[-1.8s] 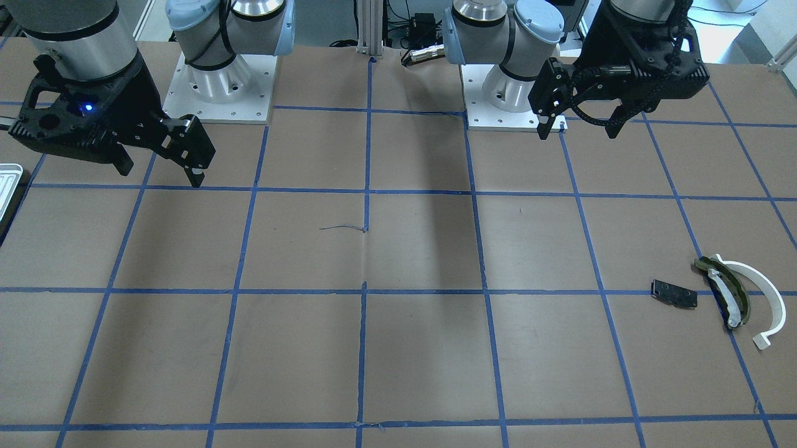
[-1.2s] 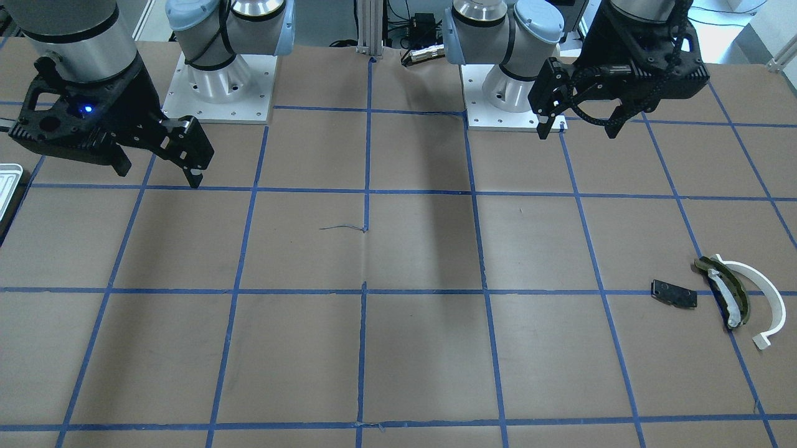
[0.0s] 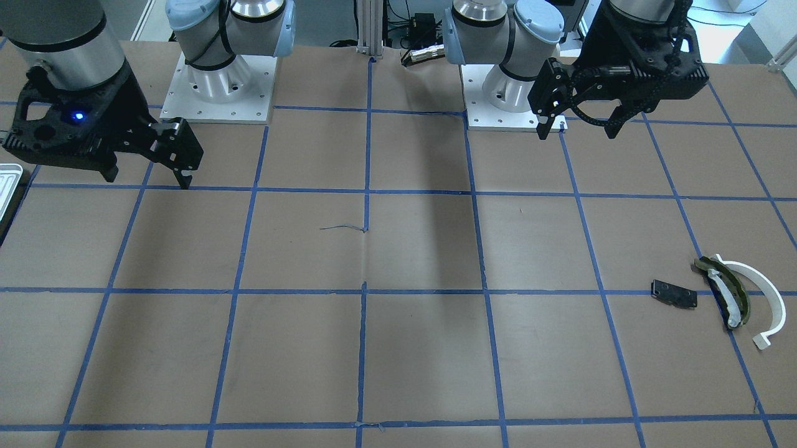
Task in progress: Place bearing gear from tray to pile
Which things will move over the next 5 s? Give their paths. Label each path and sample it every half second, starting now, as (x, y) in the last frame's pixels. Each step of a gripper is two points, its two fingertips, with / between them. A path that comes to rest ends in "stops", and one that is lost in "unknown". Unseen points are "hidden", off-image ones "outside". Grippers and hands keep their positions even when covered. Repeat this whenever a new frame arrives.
small black bearing gear: hidden hidden hidden hidden hidden hidden hidden hidden hidden (71, 236) (190, 247)
robot's right gripper: (183, 184)/(114, 177) (53, 174)/outside outside outside outside (0, 210)/outside outside outside outside (57, 229)/(49, 233) (205, 236)/(197, 239)

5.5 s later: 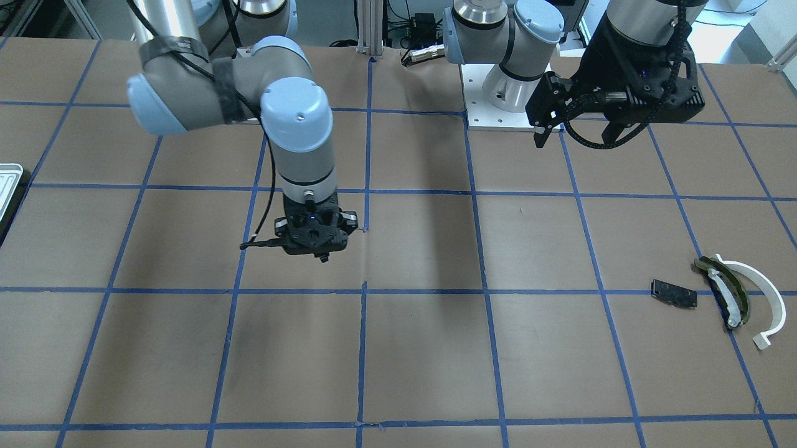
small black bearing gear: (324, 259) hidden hidden hidden (362, 273) hidden hidden hidden hidden hidden hidden
robot's left gripper: (602, 143)/(539, 144) (602, 142)/(540, 144) (601, 143)/(539, 144) (597, 144)/(536, 145) (568, 149)/(509, 150) (458, 193)/(405, 200) (400, 243)/(353, 257) (387, 262)/(344, 277) (388, 261)/(347, 273) (383, 268)/(353, 275) (372, 273)/(365, 274)
robot's right gripper: (322, 252)/(315, 252) (364, 264)/(358, 265) (368, 266)/(357, 267) (354, 263)/(315, 268) (251, 247)/(195, 256) (96, 233)/(31, 242) outside outside outside outside outside

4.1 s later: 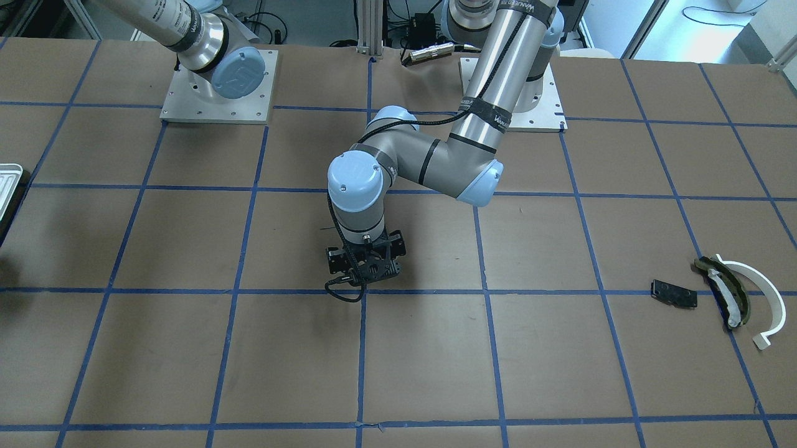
robot's left gripper: (388, 263)/(348, 274) (378, 270)/(358, 275) (372, 272)/(366, 274) (449, 273)/(442, 274) (608, 269)/(601, 268) (659, 253)/(653, 252) (644, 255)/(635, 254) (666, 262)/(634, 261) (651, 268)/(611, 269) (595, 271)/(554, 278) (565, 270)/(524, 277)
robot's right gripper: outside outside outside outside outside outside (131, 217)/(115, 216) (293, 234)/(279, 233) (362, 257)/(350, 257) (371, 262)/(359, 263) (376, 265)/(357, 266)

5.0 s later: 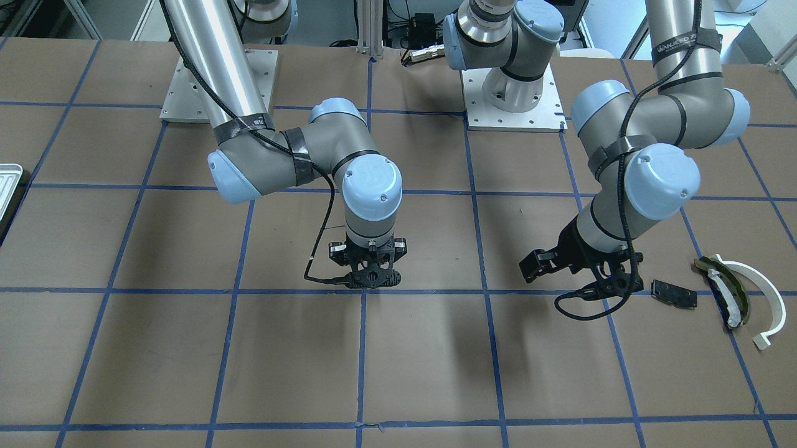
robot's left gripper: (568, 270)/(527, 278) (521, 261)/(478, 265) (449, 256)/(406, 260) (395, 259)/(354, 263) (392, 269)/(352, 273) (389, 271)/(357, 274) (381, 273)/(367, 274) (447, 275)/(432, 276) (593, 260)/(578, 260) (636, 256)/(622, 255) (627, 259)/(614, 257)
robot's right gripper: (375, 265)/(358, 266) (371, 256)/(323, 257) (295, 209)/(238, 206) (238, 170)/(177, 162) (235, 159)/(172, 151) (234, 166)/(171, 158) (232, 178)/(167, 172) (231, 181)/(166, 175) (231, 182)/(165, 176) (231, 171)/(165, 165) (233, 167)/(168, 161)

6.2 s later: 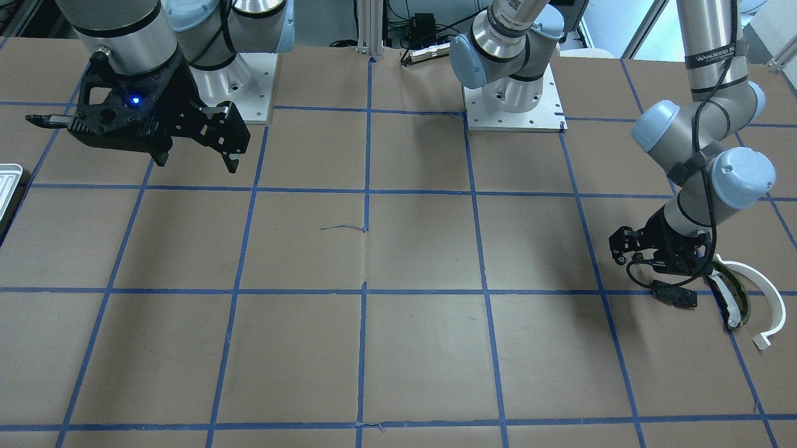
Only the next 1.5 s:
robot's left gripper: (651, 259)/(614, 256) (660, 248)/(610, 247) (582, 203)/(522, 206) (580, 147)/(520, 149)

